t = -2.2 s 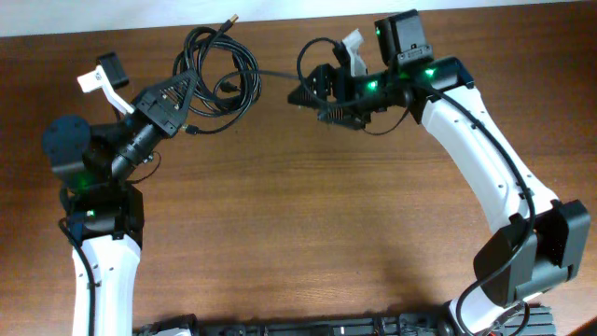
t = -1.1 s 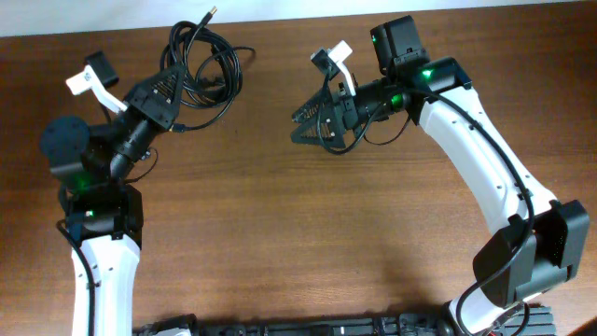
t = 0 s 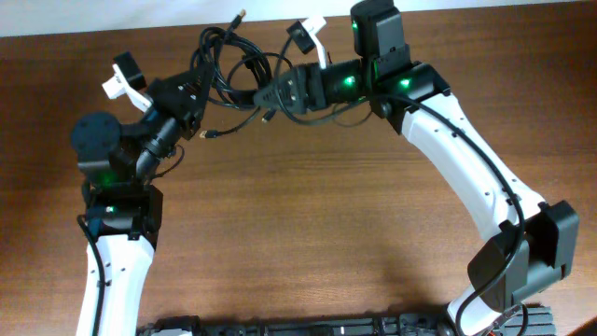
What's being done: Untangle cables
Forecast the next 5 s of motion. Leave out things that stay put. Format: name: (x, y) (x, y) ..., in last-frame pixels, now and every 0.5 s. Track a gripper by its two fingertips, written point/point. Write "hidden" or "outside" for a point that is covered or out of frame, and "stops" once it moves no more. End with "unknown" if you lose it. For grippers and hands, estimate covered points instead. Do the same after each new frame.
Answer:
tangled black cables: (235, 77) (209, 63) (213, 57) (223, 59) (233, 69) (243, 79) (245, 86) (242, 91) (226, 95) (198, 94) (202, 94)
robot's left gripper: (212, 67)/(212, 67) (189, 57)/(189, 57) (192, 55)/(192, 55) (199, 58)/(199, 58) (201, 61)/(201, 61) (198, 67)/(198, 67) (198, 67)/(198, 67) (198, 67)/(198, 67) (199, 67)/(199, 67) (174, 58)/(174, 58) (174, 58)/(174, 58)
robot's right gripper: (256, 99)/(267, 99) (218, 95)/(229, 97) (224, 78)/(233, 81) (238, 85)/(238, 85) (261, 110)/(261, 110) (291, 121)/(292, 121) (304, 126)/(304, 125) (308, 130)/(308, 129) (311, 134)/(311, 132) (314, 150)/(339, 113) (259, 118)/(291, 111)

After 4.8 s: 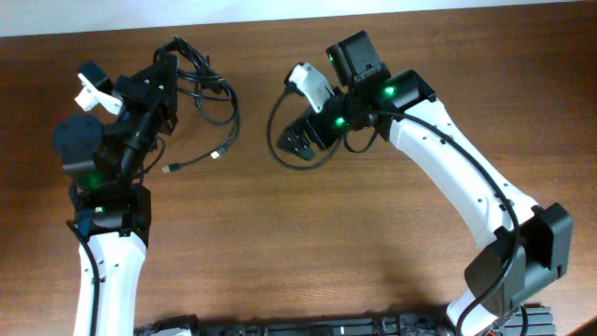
tangled black cables: (201, 94) (203, 93) (203, 91) (207, 83) (210, 83) (215, 84) (211, 69) (207, 80) (224, 102) (256, 117) (268, 126)
robot's left gripper: (174, 58)/(174, 58) (174, 58)/(174, 58) (169, 57)/(169, 57) (175, 53)/(175, 53) (170, 42)/(170, 42) (170, 39)/(170, 39) (155, 37)/(155, 37) (165, 42)/(165, 42) (215, 85)/(215, 85) (241, 123)/(241, 123) (244, 134)/(244, 134)
robot's right gripper: (277, 143)/(304, 117) (250, 103)/(285, 122) (215, 94)/(239, 129) (218, 100)/(237, 131) (235, 119)/(262, 139) (265, 135)/(303, 145) (293, 133)/(333, 139) (294, 142)/(334, 136) (301, 132)/(342, 125) (297, 123)/(336, 117) (282, 124)/(315, 115)

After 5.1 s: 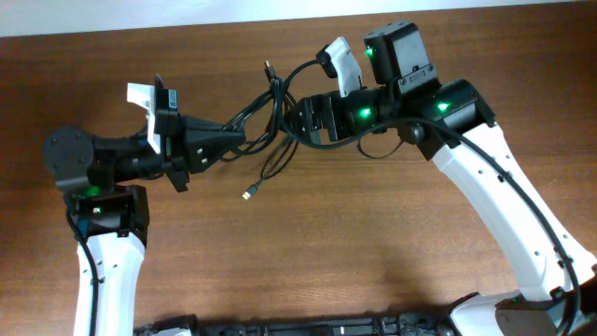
tangled black cables: (269, 128) (285, 143) (283, 147) (280, 142) (288, 153) (292, 152) (318, 118) (329, 102) (326, 102) (301, 112) (301, 119)
robot's left gripper: (244, 134)/(244, 134) (267, 147)/(267, 147) (268, 145)/(268, 145) (263, 125)/(263, 125) (264, 128)/(264, 128) (266, 135)/(266, 135) (267, 130)/(266, 153) (255, 123)/(277, 112) (275, 97)/(306, 96) (280, 97)/(299, 95) (295, 101)/(295, 101)
robot's right gripper: (283, 123)/(316, 115) (288, 121)/(309, 96) (289, 113)/(301, 94) (280, 114)/(291, 83) (284, 99)/(284, 98) (294, 100)/(295, 99) (347, 67)/(347, 67) (362, 61)/(362, 61) (357, 69)/(357, 69) (327, 84)/(327, 84) (331, 86)/(331, 86)

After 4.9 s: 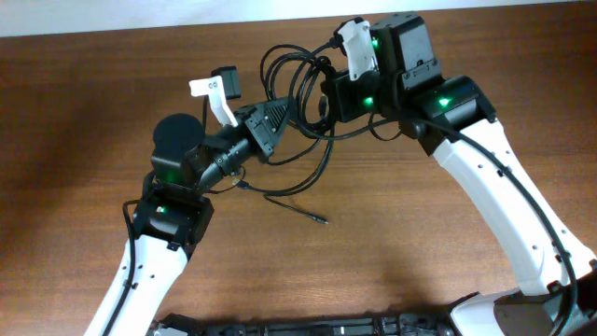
tangled black cables: (298, 118) (311, 124) (306, 128) (299, 127) (305, 124) (283, 140) (279, 151) (276, 148) (274, 145) stops
robot's left gripper: (294, 100)/(294, 100) (293, 105)/(293, 105) (262, 119)/(262, 119) (223, 126)/(234, 119) (230, 117)/(255, 120) (279, 123)/(304, 140) (291, 130)/(292, 130) (285, 128)/(286, 128) (277, 126)/(278, 126) (281, 122)/(282, 122) (262, 126)/(263, 125)
robot's right gripper: (327, 86)/(327, 86) (345, 90)/(345, 90) (337, 96)/(337, 96) (347, 92)/(347, 92) (339, 93)/(339, 93) (304, 108)/(304, 108) (298, 116)/(298, 116) (289, 122)/(314, 106) (295, 120)/(317, 106) (299, 118)/(299, 118) (299, 120)/(299, 120)

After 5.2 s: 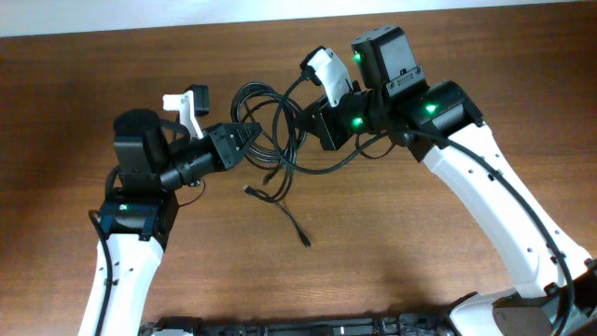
tangled black cables: (271, 142) (271, 138) (278, 133) (282, 130) (276, 130) (277, 131) (280, 133) (282, 136) (285, 138) (287, 133) (285, 129)
robot's left gripper: (257, 127)/(258, 127) (251, 131)/(252, 131) (267, 121)/(267, 121) (268, 123)/(269, 123) (262, 123)/(262, 123) (263, 125)/(264, 125) (273, 129)/(274, 129) (277, 133)/(278, 133) (284, 138)/(284, 139) (285, 141)/(285, 142) (255, 128)/(255, 129)
robot's right gripper: (298, 120)/(299, 120) (310, 118)/(311, 118) (330, 119)/(330, 119) (327, 118)/(358, 112) (311, 121)/(341, 106) (300, 116)/(329, 93) (306, 108)/(336, 85) (307, 100)/(338, 76) (288, 109)/(309, 76) (276, 118)/(288, 90) (287, 103)/(287, 102)

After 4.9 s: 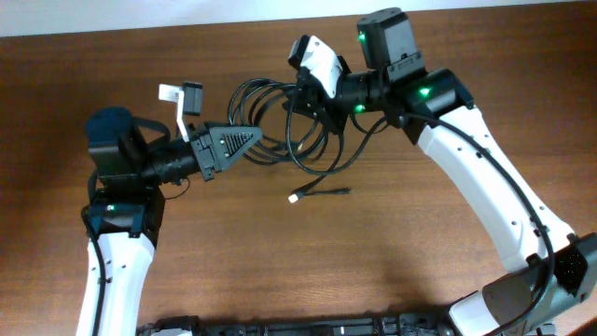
tangled black cables: (286, 130) (281, 126) (279, 124) (288, 123) (297, 133) (301, 141) (314, 133) (293, 146) (267, 134) (239, 120) (276, 148)
robot's left gripper: (258, 130)/(258, 130) (248, 133)/(248, 133) (243, 141)/(244, 140) (254, 149)/(255, 149) (280, 158)/(280, 159) (285, 166)/(285, 167) (281, 153)/(282, 154) (276, 137)/(276, 137) (249, 103)/(250, 103) (250, 94)/(258, 99) (258, 93)/(286, 110)
robot's right gripper: (288, 102)/(288, 100) (286, 107)/(286, 107) (277, 91)/(277, 91) (281, 80)/(281, 80) (280, 74)/(295, 66) (304, 80)/(325, 76) (372, 81)/(394, 85) (403, 90)/(425, 96) (403, 102)/(426, 107) (399, 104)/(421, 109) (397, 107)/(420, 111)

